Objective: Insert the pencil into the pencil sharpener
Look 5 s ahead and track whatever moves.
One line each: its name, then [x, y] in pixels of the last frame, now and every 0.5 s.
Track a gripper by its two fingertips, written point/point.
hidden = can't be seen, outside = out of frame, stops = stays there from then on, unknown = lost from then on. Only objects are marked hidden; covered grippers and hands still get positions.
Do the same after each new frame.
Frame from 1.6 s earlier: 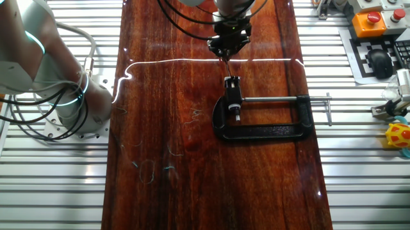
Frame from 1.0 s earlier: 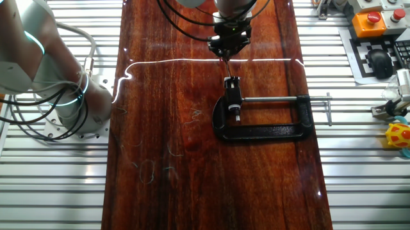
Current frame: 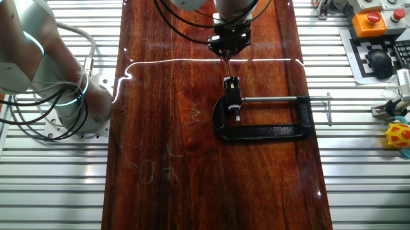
gripper: [225, 58]/[227, 58] [225, 57]/[226, 57] [225, 58]/[227, 58] [225, 59]/[226, 59] [225, 61]/[226, 61] [226, 65]/[227, 65] [228, 68]/[229, 68] [228, 68]/[230, 68] [225, 60]/[235, 59] [231, 51]/[243, 51] [242, 52]/[243, 53]

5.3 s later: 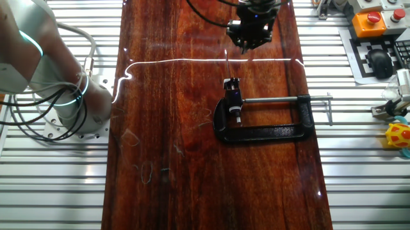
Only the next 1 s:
gripper: [242, 53]/[242, 53] [254, 71]/[254, 71] [259, 79]/[259, 79]

